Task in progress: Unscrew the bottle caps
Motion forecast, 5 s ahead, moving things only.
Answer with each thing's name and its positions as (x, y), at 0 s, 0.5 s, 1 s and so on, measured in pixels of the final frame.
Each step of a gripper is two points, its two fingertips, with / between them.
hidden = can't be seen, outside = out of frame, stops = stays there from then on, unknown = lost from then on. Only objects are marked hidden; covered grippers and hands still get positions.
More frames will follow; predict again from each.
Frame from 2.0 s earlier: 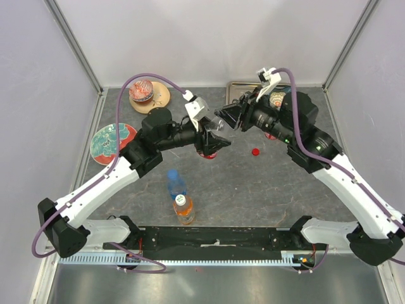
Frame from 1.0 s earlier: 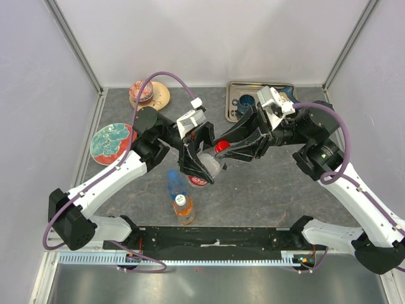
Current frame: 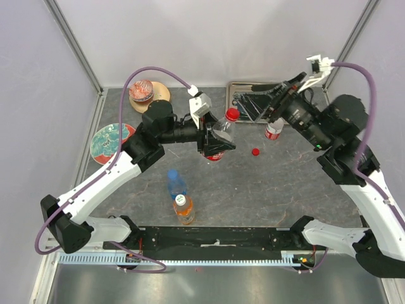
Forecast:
clear bottle with red label: (221, 137) (216, 129) (213, 130) (213, 131) (212, 140) (211, 156) (207, 159) (209, 142) (202, 135) (192, 131) (189, 134)
red bottle cap: (232, 114) (226, 107) (224, 109) (224, 110) (222, 118) (220, 131) (221, 138) (235, 115) hidden hidden hidden
robot's left gripper: (232, 132)/(235, 145) (222, 120)/(231, 132) (222, 120)/(231, 133) (222, 122)/(231, 134) (227, 129)/(232, 143) (230, 157)/(219, 171) (226, 161)/(213, 175) (228, 145)/(219, 156) (218, 132)/(215, 144) (204, 125)/(208, 138) (199, 128)/(204, 140)
robot's right gripper: (236, 93)/(252, 86) (228, 97)/(243, 96) (220, 101)/(233, 100) (220, 104)/(227, 103) (218, 109)/(222, 107) (215, 135)/(214, 126) (216, 148)/(212, 140) (234, 113)/(234, 103) (245, 136)/(252, 135) (235, 168)/(241, 167) (235, 156)/(241, 156)

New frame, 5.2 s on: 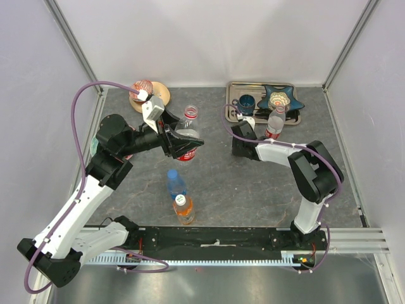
clear bottle with red label: (188, 135) (188, 135) (189, 134) (201, 138) (217, 146) (217, 147) (223, 135) (234, 116) hidden hidden hidden
robot's left gripper: (199, 128)/(204, 140) (199, 128)/(204, 140) (199, 129)/(204, 141) (213, 126)/(217, 136) (232, 143)/(234, 155) (231, 142)/(233, 154) (225, 132)/(233, 150) (172, 115)/(191, 135) (169, 127)/(188, 144) (170, 130)/(189, 147) (173, 131)/(192, 147)
robot's right gripper: (235, 151)/(240, 152) (233, 150)/(241, 150) (229, 147)/(242, 148) (235, 105)/(252, 102) (222, 121)/(235, 112) (223, 123)/(228, 118) (226, 122)/(232, 118) (243, 95)/(252, 95) (238, 100)/(246, 100) (241, 108)/(248, 108) (242, 108)/(249, 108)

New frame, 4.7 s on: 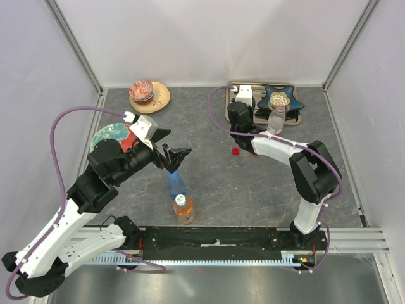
orange bottle with white cap: (184, 210) (184, 210) (184, 210) (184, 210) (184, 210) (184, 210) (184, 210) (184, 210) (184, 210) (190, 207) (209, 161)
robot's left gripper: (172, 131)/(191, 147) (173, 131)/(192, 147) (173, 131)/(192, 147) (174, 131)/(192, 147) (160, 126)/(183, 135) (132, 133)/(154, 127) (139, 139)/(160, 133) (138, 141)/(159, 135) (140, 144)/(160, 138) (140, 143)/(160, 138) (137, 108)/(158, 104)
robot's right gripper: (242, 109)/(249, 109) (242, 108)/(249, 109) (239, 110)/(253, 111) (236, 109)/(253, 109) (217, 97)/(237, 95) (187, 174)/(202, 158) (176, 219)/(188, 196) (174, 207)/(190, 188) (172, 208)/(184, 194) (178, 204)/(185, 196) (222, 139)/(231, 136)

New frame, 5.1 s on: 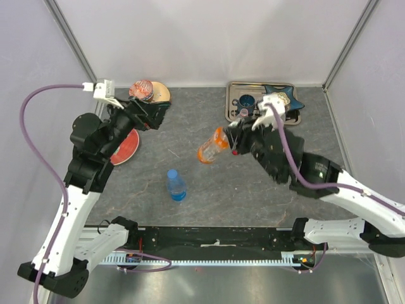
orange bottle with white cap: (215, 144) (206, 140) (198, 137) (198, 136) (200, 137) (213, 133) (211, 131) (210, 130) (209, 131) (213, 136) (208, 161)
robot's left gripper: (152, 100)/(170, 101) (202, 109)/(202, 124) (212, 122)/(209, 139) (214, 130)/(213, 142) (216, 130)/(216, 141) (221, 122)/(231, 134) (216, 118)/(229, 130) (215, 117)/(228, 128) (214, 118)/(227, 130) (224, 126)/(228, 141) (225, 157)/(214, 172)
robot's right gripper: (226, 127)/(234, 125) (219, 115)/(225, 114) (214, 112)/(219, 110) (213, 110)/(218, 108) (213, 108)/(224, 104) (234, 85)/(249, 88) (226, 89)/(240, 92) (225, 93)/(236, 95) (227, 96)/(229, 96) (220, 102)/(224, 99) (218, 140)/(217, 132)

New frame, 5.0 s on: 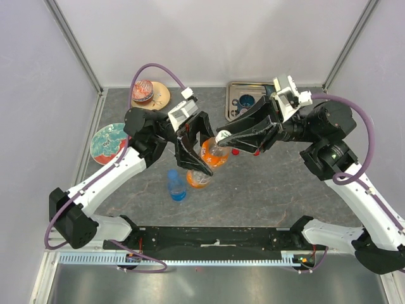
orange bottle with white cap: (208, 161) (205, 163) (212, 146) (211, 127) (208, 124) (208, 124) (208, 125) (210, 133) (216, 156) (208, 173) (207, 171)
robot's left gripper: (225, 157)/(213, 172) (221, 164)/(208, 178) (227, 140)/(222, 155) (214, 115)/(226, 126) (208, 113)/(222, 122) (208, 113)/(222, 122) (209, 114)/(222, 124) (211, 117)/(223, 128) (229, 153)/(220, 170) (223, 171)/(209, 185) (222, 170)/(208, 184)
robot's right gripper: (218, 140)/(216, 132) (217, 151)/(214, 143) (223, 111)/(232, 89) (235, 85)/(253, 83) (213, 93)/(231, 91) (210, 91)/(228, 90) (211, 91)/(221, 90) (212, 95)/(217, 94) (212, 135)/(211, 126) (215, 158)/(211, 149) (216, 159)/(210, 147)

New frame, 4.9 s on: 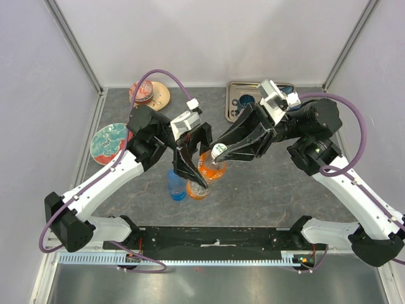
orange bottle with white cap: (207, 172) (210, 165) (220, 145) (224, 133) (220, 130) (220, 130) (219, 130) (218, 131) (215, 139) (208, 170) (204, 171)
robot's left gripper: (222, 170)/(208, 184) (225, 163)/(213, 177) (232, 139)/(231, 155) (224, 120)/(237, 132) (218, 120)/(232, 130) (216, 119)/(231, 129) (216, 119)/(231, 129) (215, 120)/(230, 129) (224, 131)/(229, 147) (222, 168)/(209, 184) (220, 172)/(205, 187)
robot's right gripper: (215, 158)/(211, 148) (217, 161)/(207, 134) (220, 100)/(233, 85) (227, 89)/(246, 87) (221, 92)/(239, 91) (221, 95)/(235, 94) (220, 98)/(233, 97) (223, 99)/(229, 98) (213, 111)/(217, 105) (212, 150)/(209, 140) (216, 165)/(210, 156)

